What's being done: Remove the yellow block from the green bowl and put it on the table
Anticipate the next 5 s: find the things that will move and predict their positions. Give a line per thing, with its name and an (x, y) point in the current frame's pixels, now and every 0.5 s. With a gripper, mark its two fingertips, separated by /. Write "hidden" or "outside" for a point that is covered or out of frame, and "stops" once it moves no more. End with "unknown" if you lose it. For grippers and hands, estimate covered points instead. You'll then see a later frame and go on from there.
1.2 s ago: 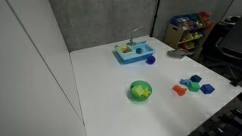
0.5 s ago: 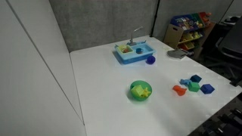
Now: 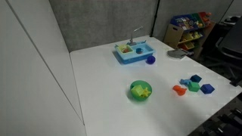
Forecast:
gripper: outside (214, 44)/(208, 53) (184, 52)/(178, 60) (163, 62)/(158, 69) (158, 62)/(153, 68) (155, 64)/(150, 71) (152, 71)/(148, 79) (150, 80)/(146, 88) (148, 85)/(142, 93) (146, 85)/(141, 94) (145, 83)/(139, 92)

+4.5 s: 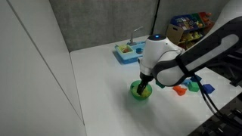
yellow block: (137, 91) (137, 91) (137, 91) (136, 89) (135, 82) (143, 70) (159, 62) (172, 66) (177, 77) (176, 87) (173, 90)
gripper: (146, 85)/(141, 94) (145, 83)/(139, 92) (143, 85)/(137, 93) (141, 86)/(137, 92) (139, 78)/(135, 84) (148, 66)/(143, 70) (165, 57)/(160, 60) (179, 63)/(174, 65) (182, 75)/(178, 78) (181, 85)/(177, 87) (182, 84)/(175, 88)

